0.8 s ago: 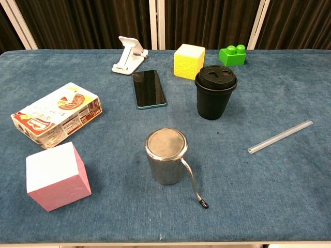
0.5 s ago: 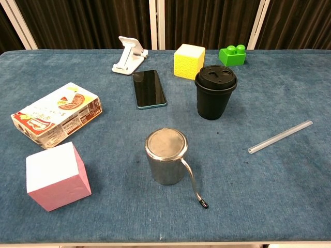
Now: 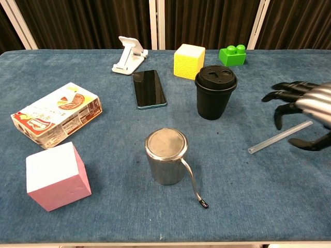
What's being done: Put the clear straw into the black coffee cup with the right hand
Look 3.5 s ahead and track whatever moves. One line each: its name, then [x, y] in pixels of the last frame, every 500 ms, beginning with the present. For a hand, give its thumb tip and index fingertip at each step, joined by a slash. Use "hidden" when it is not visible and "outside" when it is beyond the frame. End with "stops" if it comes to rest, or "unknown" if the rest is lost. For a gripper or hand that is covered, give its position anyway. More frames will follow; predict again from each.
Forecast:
clear straw: [280, 137] [280, 137] [281, 137] [282, 94] [243, 25] [230, 30] [219, 37] [220, 50]
right robot hand: [289, 141]/[279, 129] [275, 146]/[266, 137] [274, 145]/[271, 138] [277, 95]/[275, 85] [245, 4]/[243, 0] [229, 10]/[227, 0] [217, 17]/[214, 2] [220, 25]/[212, 8]

